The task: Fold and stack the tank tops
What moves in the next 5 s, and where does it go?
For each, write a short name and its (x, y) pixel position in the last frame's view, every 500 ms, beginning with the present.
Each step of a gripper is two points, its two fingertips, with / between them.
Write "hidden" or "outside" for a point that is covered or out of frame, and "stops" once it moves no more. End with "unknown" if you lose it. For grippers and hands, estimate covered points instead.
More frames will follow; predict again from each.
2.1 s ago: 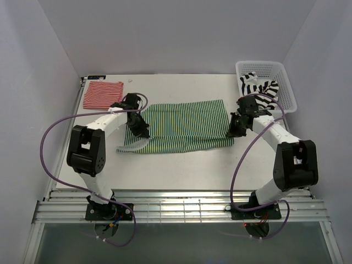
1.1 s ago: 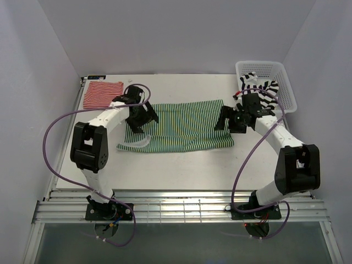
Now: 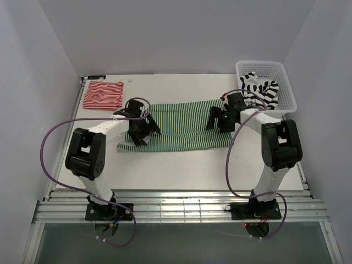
green and white striped tank top: (180, 127) (180, 127) (180, 127) (180, 127) (179, 132) (178, 141) stops
robot's left gripper: (147, 144)/(160, 134) (138, 142)/(151, 132) (127, 149)/(140, 138) (124, 151)/(136, 139) (124, 154)/(136, 142) (122, 173)/(134, 159) (129, 120)/(142, 110) (139, 123)/(152, 118) (146, 122)/(148, 122) stops
robot's right gripper: (207, 129)/(220, 131) (210, 122)/(224, 124) (211, 136)/(225, 137) (211, 141)/(226, 143) (212, 146)/(226, 148) (215, 157)/(229, 159) (212, 115)/(226, 115) (209, 114)/(224, 114) (210, 116)/(225, 116) (210, 113)/(224, 113) (210, 110)/(226, 110)

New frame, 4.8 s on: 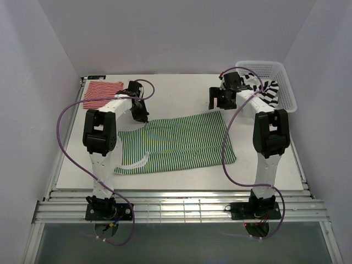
robot's left gripper: (147, 122)/(147, 122) (147, 121)/(148, 121) (147, 121)/(148, 121) (149, 117)/(149, 116) (148, 120)/(149, 120) (147, 112)/(148, 112) (146, 124)/(146, 123) (144, 130)/(145, 130) (145, 137)/(146, 136) (147, 141)/(148, 141) (142, 144)/(153, 141)
robot's right gripper: (210, 109)/(224, 109) (213, 111)/(224, 111) (218, 110)/(219, 110) (219, 108)/(219, 108) (219, 107)/(220, 107) (221, 113)/(221, 113) (221, 117)/(221, 117) (223, 125)/(223, 125) (225, 128)/(225, 128) (227, 126)/(228, 126) (225, 132)/(230, 131)

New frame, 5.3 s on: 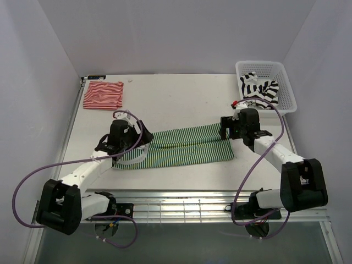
green and white striped tank top: (178, 147) (177, 147) (176, 147) (176, 147) (175, 145) (174, 144) (171, 139) (169, 133) (170, 132) stops
robot's left gripper: (139, 141)/(153, 136) (131, 146)/(145, 136) (129, 147)/(141, 136) (129, 147)/(141, 136) (128, 147)/(140, 136) (127, 144)/(139, 133) (138, 109)/(149, 98) (162, 92)/(172, 84) (168, 90)/(177, 83) (161, 68)/(173, 62) (146, 159)/(159, 150)
robot's right gripper: (220, 132)/(235, 130) (182, 136)/(193, 129) (158, 151)/(166, 143) (156, 163)/(162, 153) (165, 142)/(176, 133) (198, 139)/(211, 137) (188, 159)/(201, 156) (173, 184)/(184, 178) (170, 176)/(182, 170) (181, 158)/(195, 153) (193, 159)/(206, 159)

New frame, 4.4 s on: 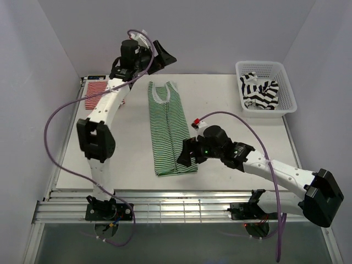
green and white striped tank top: (171, 132) (171, 132) (171, 132) (171, 132) (171, 133) (171, 130) (168, 119) (168, 114) stops
robot's left gripper: (165, 67)/(176, 60) (148, 151)/(161, 143) (150, 173)/(160, 166) (159, 172)/(162, 170) (161, 173)/(161, 173) (163, 166)/(163, 166) (161, 145)/(161, 145) (157, 127)/(157, 127) (155, 118)/(155, 118) stops
robot's right gripper: (177, 160)/(190, 155) (194, 157)/(207, 157) (190, 165)/(203, 165) (192, 167)/(198, 167) (196, 169)/(196, 169) (194, 161)/(194, 161) (189, 139)/(189, 139) (185, 118)/(185, 118) (182, 110)/(183, 110) (180, 110)/(181, 110) (179, 111)/(180, 111)

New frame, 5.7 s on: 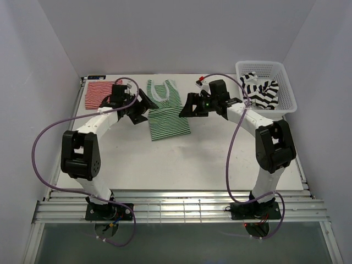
green and white striped tank top: (168, 111) (168, 111) (167, 111) (167, 110) (167, 110) (169, 116) (173, 126) (172, 125) (171, 122) (170, 118) (168, 115)
robot's left gripper: (148, 119)/(158, 108) (148, 145)/(160, 135) (151, 143)/(157, 138) (154, 141)/(157, 139) (155, 139)/(155, 139) (153, 145)/(153, 145) (154, 142)/(154, 142) (155, 124)/(155, 124) (154, 109)/(154, 109) (154, 102)/(154, 102) (149, 102)/(156, 97)
robot's right gripper: (179, 116)/(190, 115) (183, 131)/(195, 131) (183, 131)/(195, 133) (185, 131)/(192, 133) (188, 132)/(189, 132) (189, 142)/(189, 142) (195, 148)/(195, 148) (196, 131)/(196, 131) (192, 117)/(192, 117) (189, 106)/(189, 106) (185, 98)/(189, 101)

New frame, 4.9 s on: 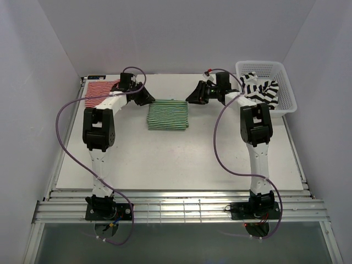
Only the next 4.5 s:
green and white striped tank top: (168, 115) (168, 115) (168, 115) (168, 116) (168, 116) (168, 116) (170, 116) (171, 115) (155, 112) (140, 104)
robot's left gripper: (151, 102)/(154, 99) (148, 103)/(159, 94) (155, 123)/(165, 114) (154, 123)/(164, 115) (148, 108)/(161, 103) (148, 115)/(159, 112) (153, 116)/(158, 114) (158, 115)/(158, 115) (141, 110)/(141, 110) (127, 97)/(127, 97)
robot's right gripper: (186, 100)/(188, 102) (182, 100)/(190, 104) (173, 119)/(181, 121) (175, 122)/(182, 125) (180, 120)/(188, 120) (184, 124)/(194, 122) (185, 124)/(195, 122) (191, 126)/(201, 124) (195, 124)/(206, 121) (196, 124)/(208, 120)

